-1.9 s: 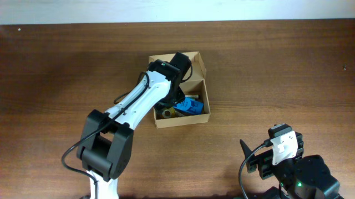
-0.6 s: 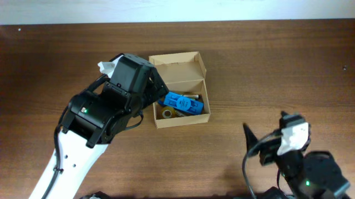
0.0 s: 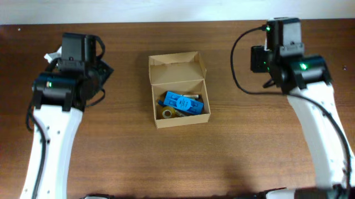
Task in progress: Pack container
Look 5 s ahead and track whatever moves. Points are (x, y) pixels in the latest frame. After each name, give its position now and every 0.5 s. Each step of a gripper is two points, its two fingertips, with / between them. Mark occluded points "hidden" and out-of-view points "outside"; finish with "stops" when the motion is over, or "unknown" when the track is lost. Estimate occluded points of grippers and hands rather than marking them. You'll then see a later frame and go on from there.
cardboard box with hinged lid: (179, 90) (179, 90) (179, 89) (179, 87) (178, 82) (176, 76) (174, 86) (172, 98) stops
blue plastic tool: (183, 103) (183, 103) (183, 103) (183, 103) (181, 100) (180, 97) (176, 102) hidden hidden hidden hidden
yellowish tape roll: (168, 113) (168, 113) (168, 113) (167, 112) (164, 109) (161, 106) (157, 109) hidden hidden hidden hidden
robot's left gripper: (97, 75)/(97, 74) (123, 67)/(123, 67) (144, 83)/(144, 83) (157, 80)/(157, 80) (157, 60)/(157, 60) (156, 62)/(156, 62) (155, 54)/(155, 54) (145, 70)/(145, 70) (120, 72)/(120, 72) (119, 73)/(119, 73) (95, 69)/(125, 67)
robot's right gripper: (258, 55)/(274, 54) (235, 68)/(235, 68) (217, 76)/(217, 76) (200, 74)/(200, 74) (200, 63)/(200, 63) (201, 64)/(201, 64) (203, 65)/(203, 65) (180, 88)/(180, 88) (173, 99)/(173, 99) (172, 100)/(172, 100) (161, 94)/(185, 80)

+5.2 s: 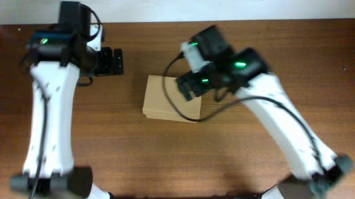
robot's left gripper: (89, 70)/(122, 67) (61, 97)/(103, 96) (70, 165)/(109, 167) (73, 169)/(111, 172) (71, 147)/(108, 147) (89, 139)/(120, 140) (97, 143)/(126, 144) stops
robot's right gripper: (181, 88)/(207, 73) (224, 111)/(253, 87) (251, 165)/(281, 141) (254, 168)/(285, 143) (254, 168)/(285, 143) (253, 168)/(284, 143) (253, 168)/(284, 143) (254, 167)/(286, 143) (246, 148)/(277, 139) (241, 150)/(267, 144) (240, 151)/(266, 144)

